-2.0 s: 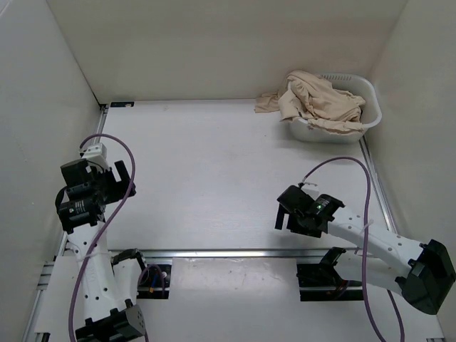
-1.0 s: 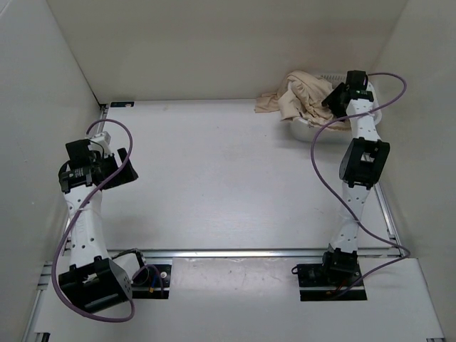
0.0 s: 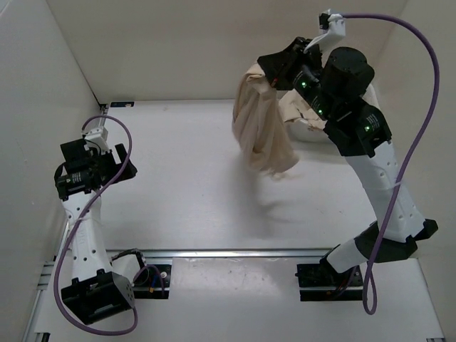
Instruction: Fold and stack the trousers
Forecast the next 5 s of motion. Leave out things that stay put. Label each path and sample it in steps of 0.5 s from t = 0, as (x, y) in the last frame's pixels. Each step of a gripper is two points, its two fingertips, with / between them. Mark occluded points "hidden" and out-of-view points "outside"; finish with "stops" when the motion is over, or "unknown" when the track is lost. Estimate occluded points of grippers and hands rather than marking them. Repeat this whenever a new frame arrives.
beige drawstring trousers: (262, 125) (224, 175) (216, 188) (217, 189) (213, 182) (222, 192) (227, 198) (223, 197) (207, 189) (196, 162) (212, 201)
robot's left gripper: (113, 175)/(135, 169) (112, 171)/(134, 165) (148, 191)/(165, 190) (164, 216)/(169, 217) (137, 199)/(137, 199) (91, 171)/(91, 171) (101, 196)/(102, 196) (101, 197)/(102, 197) (82, 154)/(83, 154) (33, 129)/(34, 128) (62, 168)/(69, 164)
robot's right gripper: (261, 57)/(262, 57) (239, 104)/(250, 107) (261, 179)/(280, 183) (212, 206)/(231, 196) (258, 199)/(258, 199) (299, 176)/(299, 176) (300, 187)/(320, 203) (300, 222)/(320, 239) (306, 237)/(306, 237) (339, 163)/(339, 163) (323, 231)/(323, 231)

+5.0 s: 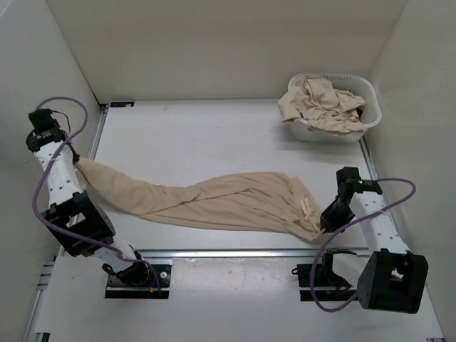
beige drawstring trousers: (212, 201) (222, 202) (222, 203) (224, 201) (240, 190) (257, 189) (258, 189) (258, 189) (258, 189) (253, 190) (243, 192)
robot's left gripper: (62, 168)/(69, 164) (82, 194)/(89, 191) (81, 199)/(94, 193) (81, 197)/(96, 189) (102, 198)/(118, 193) (129, 209)/(145, 209) (144, 207)/(151, 208) (146, 205)/(147, 205) (148, 204)/(151, 204) (132, 194)/(132, 194) (66, 170)/(66, 170)
robot's right gripper: (323, 231)/(323, 231) (314, 179)/(334, 195) (281, 174)/(300, 185) (301, 181)/(301, 181) (358, 149)/(358, 149) (360, 161)/(360, 161) (360, 168)/(360, 168) (360, 169)/(360, 169) (359, 170)/(359, 170) (367, 171)/(367, 171) (393, 165)/(393, 165)

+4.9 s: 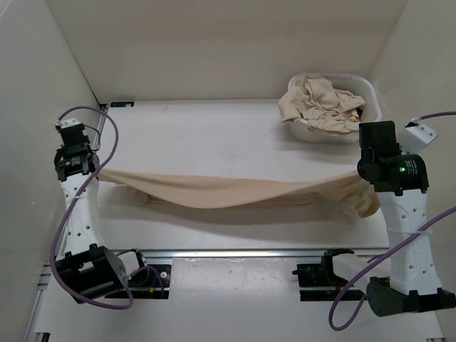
beige drawstring trousers: (246, 192) (235, 192) (256, 179) (255, 181) (255, 182) (255, 182) (249, 186) (244, 189) stops
robot's left gripper: (80, 169)/(80, 169) (70, 149)/(70, 149) (105, 138)/(105, 138) (105, 143)/(122, 141) (117, 202)/(136, 199) (138, 197)/(138, 197) (97, 190)/(97, 190) (99, 213)/(107, 209) (85, 224)/(99, 217) (103, 222)/(112, 217) (111, 223)/(111, 223)
robot's right gripper: (384, 169)/(384, 169) (393, 154)/(393, 154) (373, 148)/(373, 148) (359, 141)/(381, 153) (348, 202)/(367, 220) (349, 214)/(350, 215) (361, 212)/(361, 212) (355, 212)/(355, 212) (353, 222)/(353, 222) stops

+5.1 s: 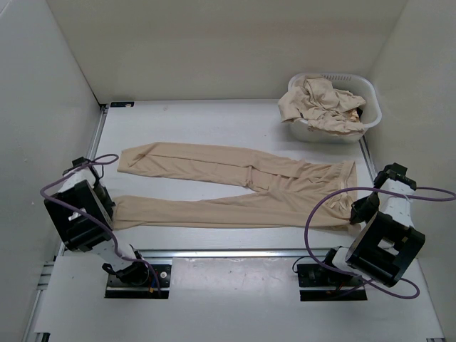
beige drawstring trousers: (244, 190) (241, 189) (241, 189) (241, 190) (241, 190) (236, 189) (234, 189) (234, 189) (232, 190) (228, 194) (227, 194)
robot's left gripper: (109, 222)/(109, 222) (92, 196)/(94, 195) (97, 204)/(104, 201) (95, 209)/(102, 205) (99, 207)/(99, 207) (88, 185)/(88, 185) (98, 176)/(108, 171) (97, 204)/(104, 200) (106, 208)/(106, 208) (92, 229)/(92, 229) (89, 231)/(89, 231)
robot's right gripper: (353, 222)/(353, 222) (353, 223)/(353, 223) (353, 223)/(353, 223) (353, 223)/(353, 223) (353, 223)/(353, 223) (354, 223)/(354, 223) (354, 224)/(354, 224) (354, 223)/(354, 223) (355, 224)/(355, 224) (350, 215)/(360, 230) (340, 230)/(345, 238)

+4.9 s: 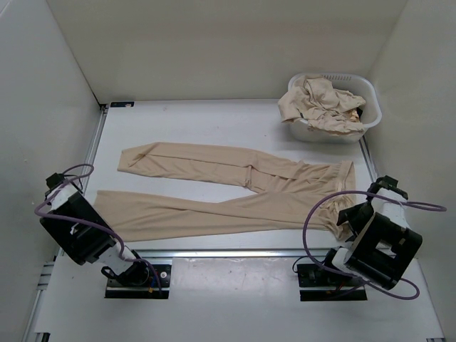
beige drawstring trousers: (227, 194) (227, 194) (227, 194) (227, 194) (224, 181) (229, 192) (228, 199) stops
robot's left gripper: (90, 232)/(90, 232) (83, 234)/(93, 227) (96, 192)/(108, 186) (102, 193)/(102, 193) (84, 152)/(84, 152) (89, 210)/(89, 210) (84, 236)/(84, 236) (78, 232)/(90, 222) (106, 151)/(121, 147) (136, 152)/(150, 149) (133, 152)/(147, 150)
robot's right gripper: (340, 226)/(348, 240) (352, 233)/(352, 233) (354, 230)/(354, 230) (355, 229)/(355, 229) (365, 208)/(365, 208) (358, 231)/(358, 231) (358, 240)/(358, 240) (358, 228)/(365, 247) (367, 173)/(376, 187) (349, 168)/(357, 180) (353, 181)/(353, 181)

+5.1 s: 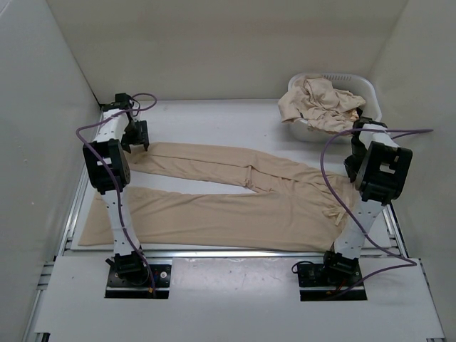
beige drawstring trousers: (227, 202) (227, 202) (227, 202) (231, 201) (226, 211) (223, 217) stops
robot's left gripper: (132, 152)/(147, 150) (131, 158)/(147, 155) (138, 155)/(138, 155) (112, 147)/(112, 147) (85, 177)/(85, 177) (86, 207)/(96, 202) (82, 211)/(92, 206) (90, 215)/(90, 215) (84, 226)/(99, 215) (87, 217)/(100, 207) (98, 202)/(98, 202)
robot's right gripper: (353, 181)/(353, 181) (358, 170)/(358, 170) (359, 170)/(359, 170) (369, 164)/(369, 164) (363, 189)/(363, 189) (354, 195)/(354, 195) stops

